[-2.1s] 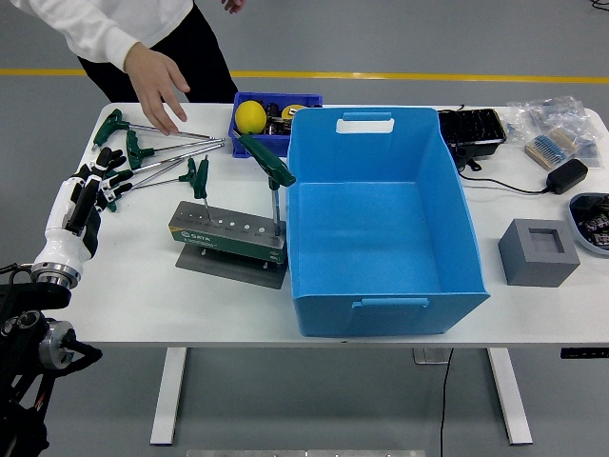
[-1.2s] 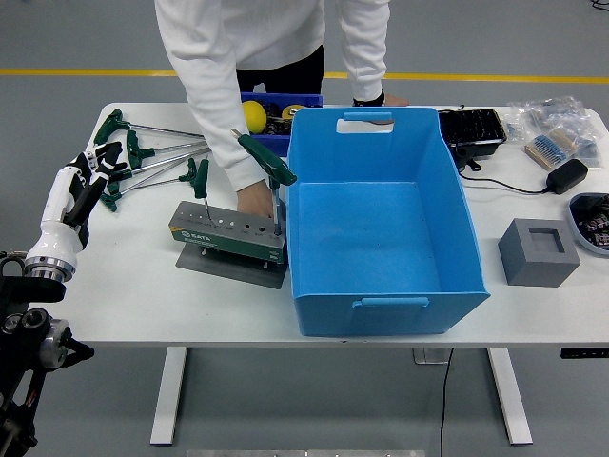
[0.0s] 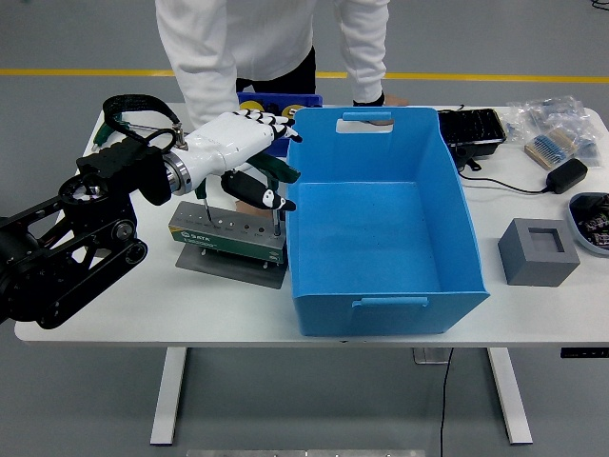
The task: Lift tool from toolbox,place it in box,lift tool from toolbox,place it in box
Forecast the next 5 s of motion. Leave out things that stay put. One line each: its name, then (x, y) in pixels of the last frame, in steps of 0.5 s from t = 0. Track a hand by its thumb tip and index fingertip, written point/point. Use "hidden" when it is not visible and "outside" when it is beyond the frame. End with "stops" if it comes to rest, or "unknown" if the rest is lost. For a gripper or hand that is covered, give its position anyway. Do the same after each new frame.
large green T-handle hex key: (270, 180) (270, 180) (270, 180) (270, 180) (272, 180) (273, 180) (275, 178) (277, 166) (282, 156) (284, 125) (321, 88)
white and black robot hand: (294, 207)/(302, 140) (288, 207)/(290, 150) (285, 204)/(278, 156) (284, 204)/(268, 158) (285, 203)/(261, 162) (290, 200)/(263, 162) (297, 193)/(266, 155) (302, 172)/(267, 136) (301, 152)/(272, 117) (297, 117)/(271, 83) (332, 86)/(306, 42)
human hand on the right: (366, 116)/(388, 124) (366, 116)/(388, 124) (366, 116)/(388, 124) (366, 116)/(388, 124) (366, 116)/(388, 124) (366, 116)/(388, 124) (366, 116)/(388, 124) (366, 116)/(388, 124) (366, 116)/(388, 124) (381, 101)/(400, 103) (360, 124)/(379, 125)

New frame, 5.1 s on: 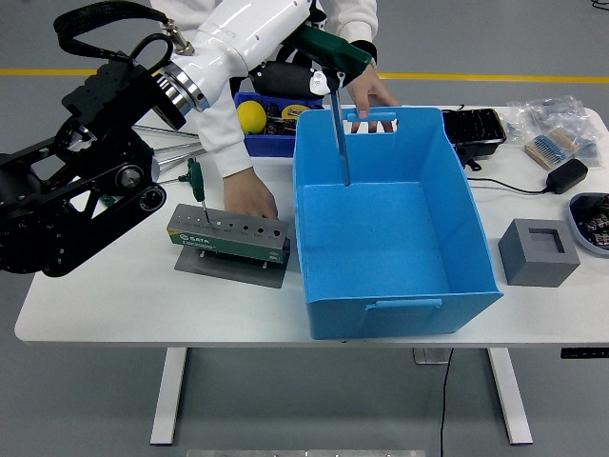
large green T-handle hex key: (330, 81) (362, 202) (322, 238) (364, 228) stops
white and black robot hand: (341, 80)/(315, 33) (375, 194)/(362, 152) (385, 231)/(392, 180) (383, 210)/(394, 145) (298, 194)/(285, 159) (253, 215)/(230, 197) (245, 220)/(218, 205) (241, 221)/(211, 204) (238, 221)/(208, 201) (238, 219)/(209, 198) (239, 215)/(211, 191)
human hand on the left: (277, 215)/(266, 226) (276, 215)/(265, 225) (247, 208)/(235, 217) (245, 211)/(233, 218) (246, 210)/(235, 219) (246, 209)/(236, 219) (246, 209)/(236, 219) (246, 209)/(236, 219) (246, 211)/(236, 220) (244, 210)/(234, 219) (237, 206)/(228, 215)
human hand on the right: (354, 130)/(373, 131) (357, 118)/(383, 130) (375, 90)/(389, 89) (366, 111)/(386, 114) stops

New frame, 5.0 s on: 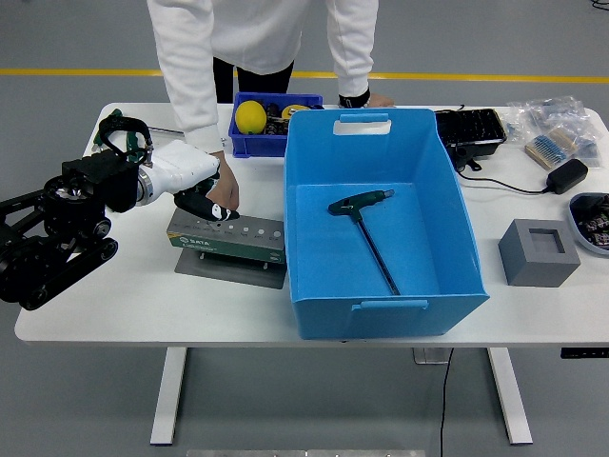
small green T-handle hex key: (205, 192) (214, 178) (223, 153) (255, 140) (300, 151) (346, 194) (372, 238) (360, 297) (354, 294) stops
white and black robot hand: (239, 215)/(211, 191) (238, 205)/(222, 169) (246, 172)/(228, 140) (280, 150)/(256, 120) (326, 160)/(300, 129) (353, 227)/(344, 189) (357, 243)/(363, 189) (314, 176)/(312, 132) (212, 137)/(226, 124) (164, 149)/(191, 151) (151, 149)/(175, 152)
human hand on the left: (237, 206)/(228, 215) (236, 204)/(226, 215) (205, 138)/(193, 149) outside outside outside outside outside outside outside outside
human hand on the right: (366, 111)/(386, 114) (366, 111)/(386, 114) (290, 78)/(298, 91) (235, 36)/(238, 53) (228, 11)/(236, 23) outside outside outside outside outside outside

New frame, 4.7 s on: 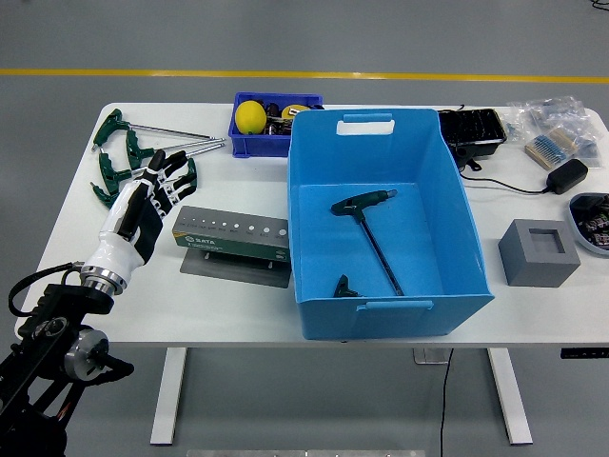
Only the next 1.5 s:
white and black robot hand: (160, 152)/(186, 155) (145, 148)/(167, 149) (136, 142)/(161, 145) (130, 133)/(155, 141)

